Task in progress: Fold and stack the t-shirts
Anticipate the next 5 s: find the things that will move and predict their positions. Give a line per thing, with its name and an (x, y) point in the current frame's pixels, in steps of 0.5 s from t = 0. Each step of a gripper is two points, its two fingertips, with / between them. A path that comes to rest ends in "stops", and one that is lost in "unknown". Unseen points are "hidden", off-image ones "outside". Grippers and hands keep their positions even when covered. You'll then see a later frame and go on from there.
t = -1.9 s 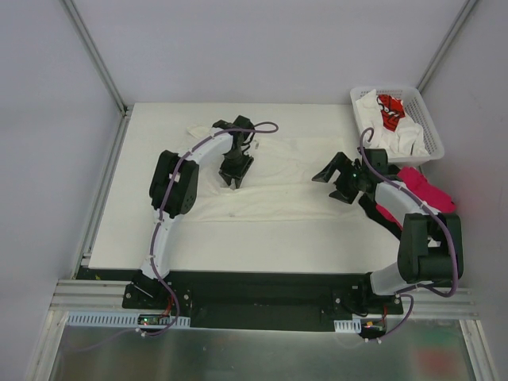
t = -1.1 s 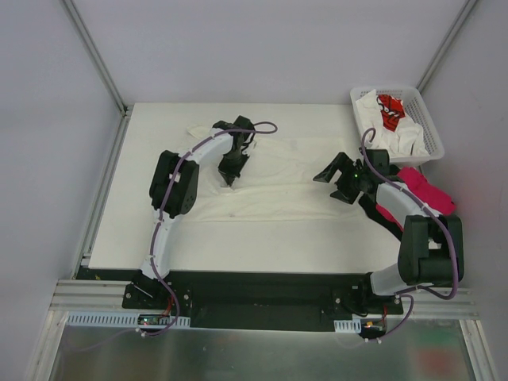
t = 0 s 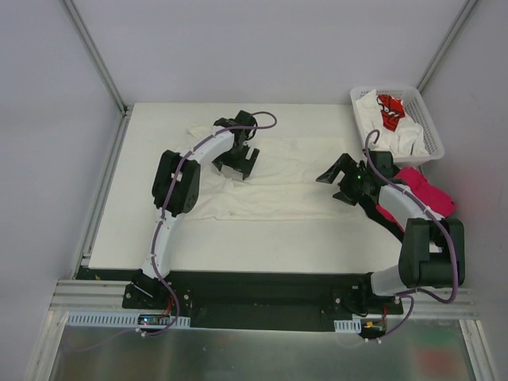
white t-shirt: (259, 178) (259, 179) (259, 179) (259, 179) (259, 179) (259, 179) (260, 182) (260, 182) (260, 182) (260, 182) (259, 188)
robot's left gripper: (222, 170)/(244, 179) (220, 155)/(244, 163) (198, 187)/(225, 188) (198, 207)/(225, 205) (191, 203)/(218, 199) (185, 191)/(214, 185) (180, 188)/(209, 182) (196, 187)/(223, 186) (216, 147)/(240, 147) (206, 149)/(229, 150) (202, 168)/(224, 164)
robot's right gripper: (318, 179)/(333, 195) (318, 178)/(333, 193) (318, 181)/(335, 195) (314, 179)/(329, 195) (316, 193)/(332, 209) (317, 196)/(332, 211) (322, 210)/(339, 225) (321, 178)/(338, 192) (314, 162)/(333, 172) (312, 158)/(330, 167) (311, 165)/(330, 175)

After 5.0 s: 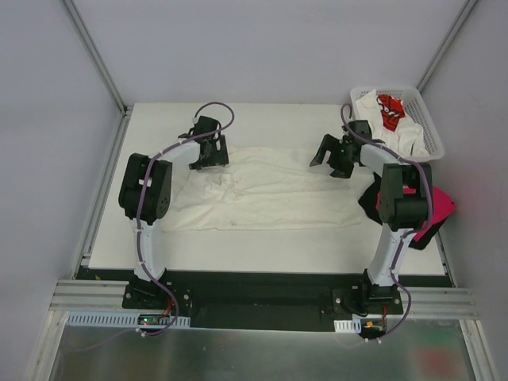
white t-shirt: (259, 189) (257, 202) (257, 211) stops
robot's left gripper: (202, 168)/(224, 165) (202, 185)/(224, 181) (199, 193)/(222, 189) (208, 170)/(231, 166) (207, 168)/(230, 164) (205, 170)/(229, 167) (214, 166)/(237, 161) stops
robot's right gripper: (311, 165)/(330, 175) (312, 184)/(331, 195) (312, 188)/(331, 199) (316, 168)/(335, 180) (329, 165)/(346, 179) (330, 162)/(345, 177) (330, 150)/(354, 154) (344, 186)/(369, 190) (330, 166)/(352, 173) stops

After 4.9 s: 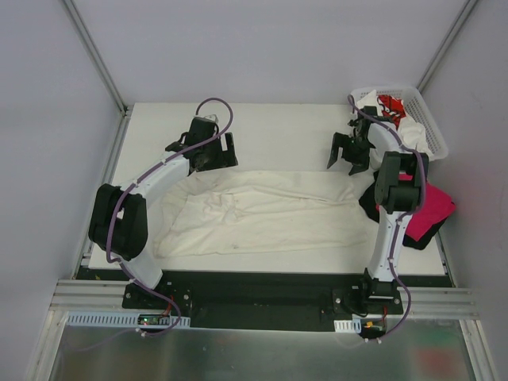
robot's left gripper: (215, 166)/(238, 163) (215, 166)/(237, 162) (215, 167)/(237, 163) (215, 167)/(237, 163) (214, 167)/(237, 164) (215, 167)/(237, 163) (214, 169)/(237, 165) (214, 168)/(237, 164) (213, 170)/(236, 167) (213, 171)/(236, 167) (202, 170)/(226, 166)
robot's right gripper: (330, 168)/(350, 174) (334, 173)/(346, 177) (336, 175)/(341, 176) (334, 171)/(344, 174) (339, 170)/(350, 173) (346, 163)/(360, 165) (342, 175)/(356, 177) (341, 173)/(354, 175) (340, 172)/(352, 174) (345, 172)/(346, 173) (345, 172)/(345, 172)

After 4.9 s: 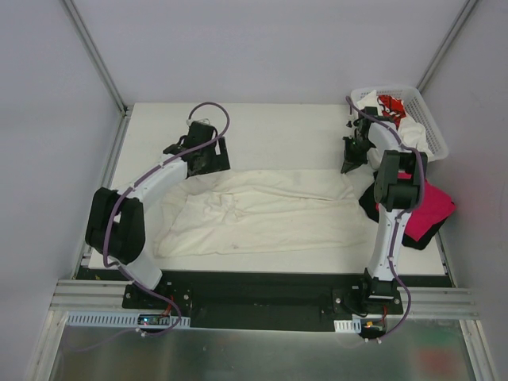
robot's left gripper: (204, 171)/(227, 167) (202, 180)/(220, 177) (197, 178)/(214, 175) (178, 162)/(195, 156) (177, 166)/(192, 159) (183, 164)/(189, 161) (179, 165)/(189, 160) (180, 163)/(190, 159) (185, 162)/(188, 161) stops

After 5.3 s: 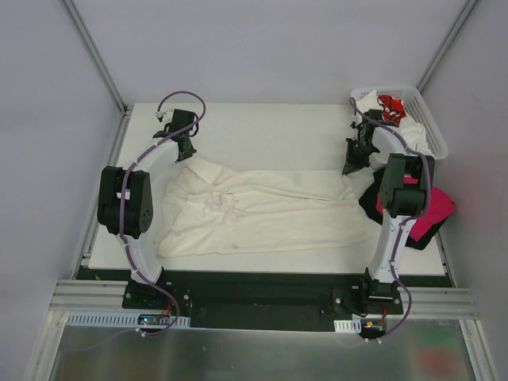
white t-shirt: (258, 210) (259, 207) (259, 206) (259, 205) (259, 203) (260, 201) (261, 200) (261, 195) (262, 188) (262, 186) (262, 181)
robot's left gripper: (182, 156)/(183, 156) (179, 153)/(179, 152) (176, 150)/(177, 150) (171, 146)/(172, 145) (171, 145)/(172, 145) (171, 141)/(171, 140) (174, 139)/(175, 139) (174, 129)/(174, 129) (176, 124)/(176, 124) (176, 121)/(176, 121) (177, 114)/(178, 114)
robot's right gripper: (346, 173)/(346, 173) (352, 169)/(352, 169) (354, 167)/(354, 167) (352, 167)/(352, 167) (355, 155)/(355, 155) (356, 151)/(356, 151) (355, 151)/(355, 151) (354, 145)/(354, 145) (354, 138)/(354, 138) (353, 137)/(353, 137) (353, 130)/(353, 130)

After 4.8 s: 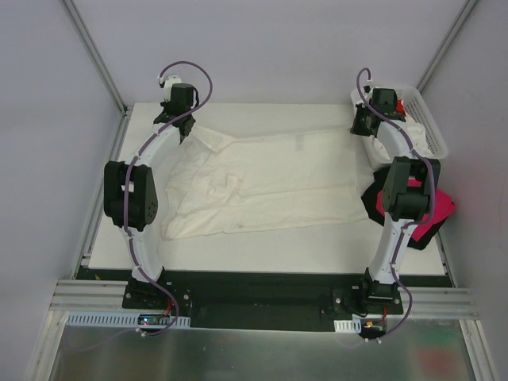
white t-shirt: (262, 181) (262, 180) (260, 180) (260, 182) (260, 184) (260, 186) (260, 188) (260, 190) (260, 192) stops
robot's left gripper: (178, 118)/(178, 118) (177, 115)/(178, 115) (171, 115)/(171, 115) (168, 119)/(169, 119) (174, 127)/(174, 126) (176, 130)/(177, 129) (178, 138)/(178, 138) (178, 139)/(179, 139) (179, 141)/(180, 141) (188, 147)/(189, 147) (186, 150)/(186, 150)
robot's right gripper: (354, 131)/(354, 131) (352, 132)/(352, 132) (353, 141)/(353, 141) (355, 137)/(355, 137) (354, 138)/(354, 138) (352, 150)/(352, 150) (352, 155)/(352, 155) (352, 159)/(352, 159) (352, 161)/(352, 161) (353, 165)/(353, 165) (354, 167)/(354, 167)

